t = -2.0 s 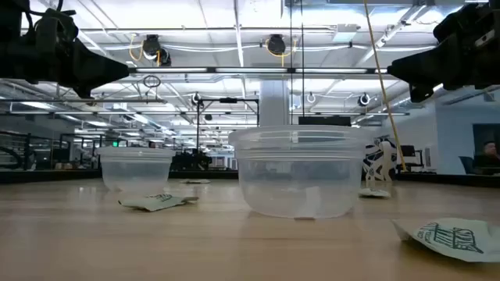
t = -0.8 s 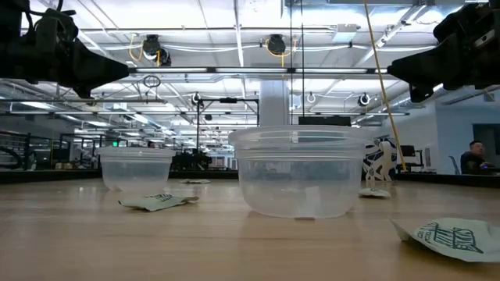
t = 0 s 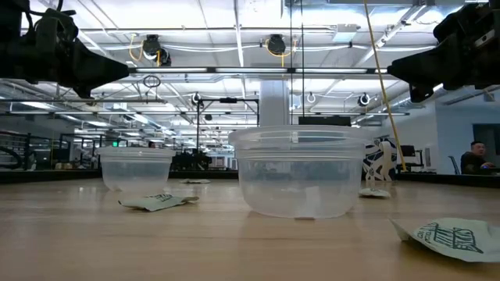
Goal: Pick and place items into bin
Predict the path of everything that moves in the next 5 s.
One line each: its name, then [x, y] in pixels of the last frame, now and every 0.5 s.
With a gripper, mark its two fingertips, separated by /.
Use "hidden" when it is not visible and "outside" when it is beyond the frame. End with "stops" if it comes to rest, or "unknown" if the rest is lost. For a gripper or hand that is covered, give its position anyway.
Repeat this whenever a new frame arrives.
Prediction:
robot's left gripper: [129, 72]/[127, 68] [129, 72]/[127, 68] [129, 72]/[127, 68] [129, 72]/[127, 68] [129, 72]/[127, 68] [129, 72]/[127, 68] [129, 72]/[127, 68] [129, 72]/[127, 68] [129, 70]/[128, 66] [129, 68]/[129, 64] [141, 55]/[142, 51]
robot's right gripper: [393, 86]/[389, 89] [393, 86]/[389, 89] [393, 86]/[389, 89] [393, 86]/[389, 89] [393, 86]/[389, 89] [393, 86]/[389, 89] [393, 86]/[389, 89] [393, 86]/[389, 89] [392, 66]/[388, 70] [388, 66]/[385, 69] [363, 69]/[361, 71]

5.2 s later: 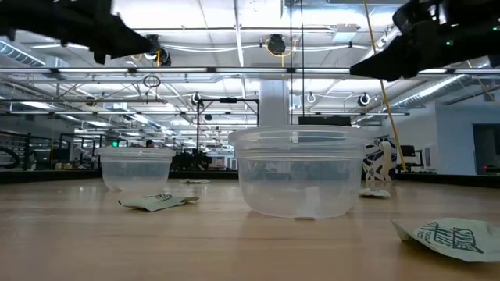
robot's left gripper: [155, 52]/[157, 50] [187, 96]/[191, 95] [195, 152]/[199, 152] [201, 160]/[204, 159] [197, 166]/[199, 167] [195, 166]/[200, 167] [186, 172]/[191, 174] [181, 175]/[185, 177] [176, 173]/[182, 175] [175, 177]/[184, 174] [178, 184]/[188, 180]
robot's right gripper: [349, 72]/[348, 74] [340, 92]/[338, 91] [338, 85]/[336, 85] stops

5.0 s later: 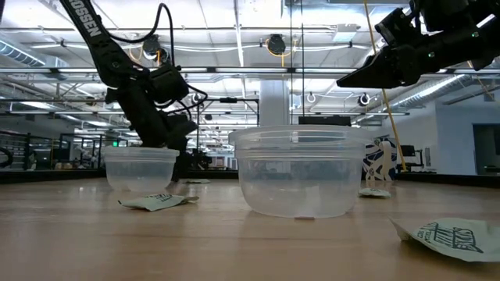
pale green paper packet: [195, 181] [195, 181] [195, 179] [195, 179] [191, 183] [191, 183] [192, 172] [194, 145] [195, 119] [157, 132] [148, 172]
robot's left gripper: [178, 184]/[188, 180] [174, 189]/[185, 184] [175, 189]/[184, 185] [179, 187]/[179, 187] [186, 118]/[186, 118] [196, 133]/[200, 130] [196, 179]/[201, 179] [198, 181]/[199, 182] [207, 116]/[208, 116] [163, 133]/[163, 133] [155, 174]/[155, 174]
robot's right gripper: [338, 85]/[336, 84] [338, 85]/[336, 85] [339, 88]/[337, 87] [339, 88]/[337, 87] [339, 88]/[337, 87] [336, 81]/[335, 80] [335, 74]/[334, 73] [335, 74]/[334, 73] [335, 76]/[334, 75] [337, 82]/[335, 81] [337, 82]/[335, 81]

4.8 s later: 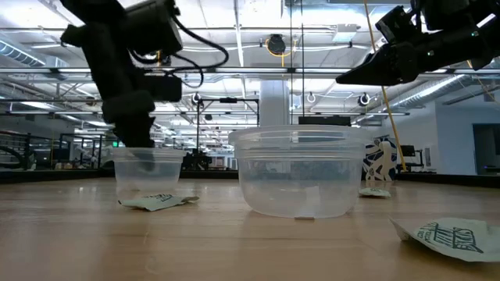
pale green paper packet: [148, 166] [148, 181] stops
pale green paper packet: hidden hidden hidden hidden hidden hidden hidden hidden hidden [337, 42] [303, 78]
robot's left gripper: [153, 168]/[153, 168] [156, 172]/[156, 173] [191, 87]/[192, 83] [193, 63]/[196, 61] [190, 66]/[193, 64] [190, 66]/[193, 64] [190, 66]/[193, 64] [190, 66]/[193, 64] [190, 66]/[193, 64] [197, 59]/[200, 56] [198, 60]/[201, 58]
robot's right gripper: [337, 81]/[335, 81] [337, 82]/[335, 81] [344, 58]/[336, 62] [322, 74]/[312, 77] [457, 117]/[433, 135] outside outside outside outside [334, 61]/[334, 61] [305, 99]/[305, 99]

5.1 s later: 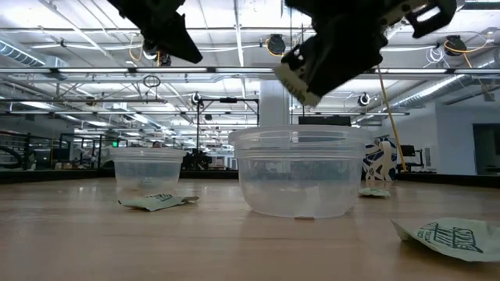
clear plastic container: [301, 170] [301, 170] [308, 170] stops
pale green paper packet: [296, 85] [295, 137] [308, 187] [310, 197] stops
pale green paper packet: [374, 193] [374, 193] [374, 193] [374, 193] [374, 193] [373, 192] [355, 150] [330, 97] [316, 109] [313, 159] [306, 177]
robot's left gripper: [198, 61]/[201, 59] [197, 64]/[201, 62] [198, 64]/[201, 62] [185, 74]/[187, 73] [186, 73]/[188, 72] [186, 73]/[188, 72] [186, 73]/[188, 72] [187, 73]/[189, 72] [189, 70]/[192, 69] stops
robot's right gripper: [299, 109]/[299, 109] [308, 160]/[308, 160] [302, 135]/[289, 136] [355, 119]/[346, 121] [368, 182]/[357, 183] [373, 198]/[364, 198] [357, 187]/[355, 187] [311, 73]/[311, 74] [293, 109]/[292, 109] [309, 164]/[308, 163] [309, 161]/[293, 159]

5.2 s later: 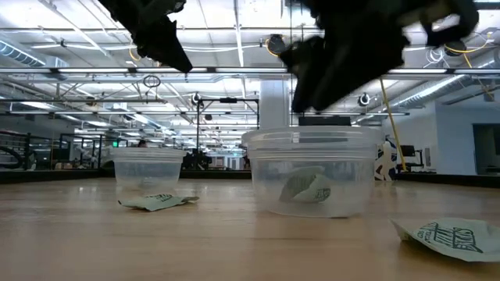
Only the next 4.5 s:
pale green paper packet: hidden hidden hidden hidden hidden hidden hidden [104, 100] [126, 116] [155, 137]
robot's left gripper: [189, 71]/[191, 69] [96, 109]/[96, 105] outside outside outside outside outside [12, 144]/[12, 144] [144, 107]/[144, 107] [149, 147]/[149, 147]
robot's right gripper: [309, 113]/[292, 116] outside [303, 41]/[297, 41] [297, 60]/[290, 62] [296, 60]/[290, 61] [296, 60]/[289, 60] [296, 60]/[290, 61] [296, 61]/[289, 60] [296, 61]/[288, 59] [292, 55]/[285, 53]

